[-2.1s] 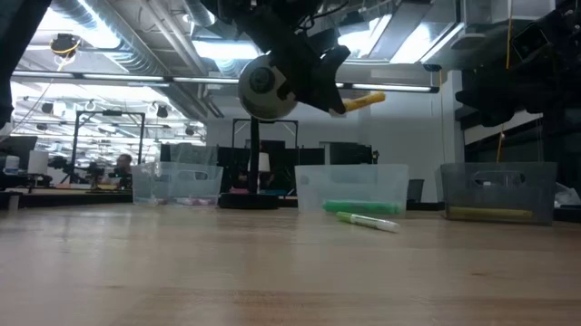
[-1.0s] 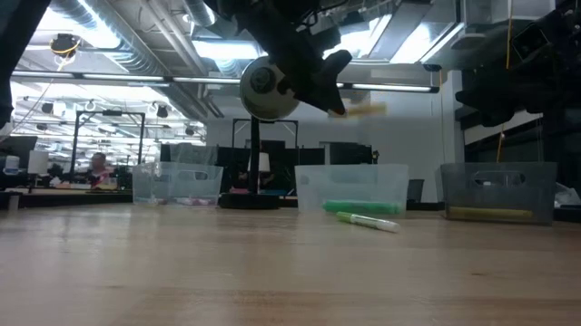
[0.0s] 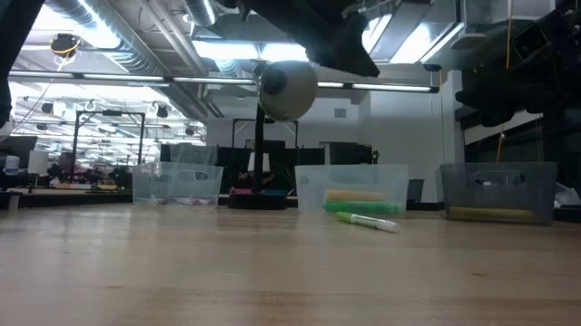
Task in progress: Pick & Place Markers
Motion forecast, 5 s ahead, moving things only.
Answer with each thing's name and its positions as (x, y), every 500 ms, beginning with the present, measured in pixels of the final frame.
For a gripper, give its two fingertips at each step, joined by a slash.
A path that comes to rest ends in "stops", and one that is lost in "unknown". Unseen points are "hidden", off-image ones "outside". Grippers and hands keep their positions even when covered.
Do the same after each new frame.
lime green and white marker: (368, 222) (368, 222) (368, 222) (368, 222) (368, 222) (368, 222) (368, 222) (368, 222) (365, 222) (354, 224) (350, 225)
robot's left gripper: (365, 74)/(374, 74) (377, 70)/(382, 71) (360, 96)/(360, 98) (348, 107)/(345, 109) (326, 137)/(319, 139) (342, 167)/(334, 173) (358, 193)/(347, 201) (355, 207)/(339, 215) (352, 229)/(337, 236) (328, 239)/(324, 239) (329, 229)/(327, 229)

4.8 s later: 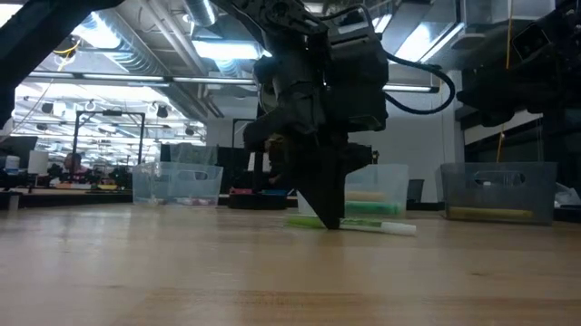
lime green and white marker: (351, 225) (348, 224) (335, 191) (334, 154) (312, 121) (276, 102) (247, 98) (220, 98) (189, 113) (186, 124) (178, 129)
robot's left gripper: (324, 236)/(321, 236) (331, 225)/(329, 226) (320, 191)/(318, 191) (320, 161)/(319, 161) (302, 125)/(301, 124) (263, 101)/(261, 100) (242, 103)/(240, 103) (219, 93)/(218, 93) (190, 120)/(191, 120) (187, 127)/(188, 127) (179, 131)/(181, 132)

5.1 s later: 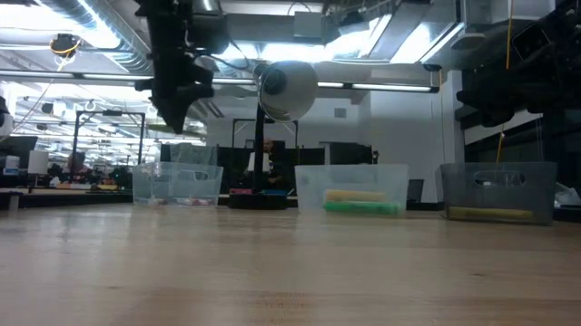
lime green and white marker: (176, 130) (172, 133) (169, 135) (167, 164) (166, 200) stops
robot's left gripper: (176, 132)/(179, 133) (169, 135)/(170, 136) (168, 132)/(165, 133) (168, 152)/(164, 153) (171, 156)/(163, 156) (179, 149)/(172, 150) (206, 89)/(206, 89) outside (240, 0)/outside (175, 33)/(175, 32) (163, 59)/(163, 59)

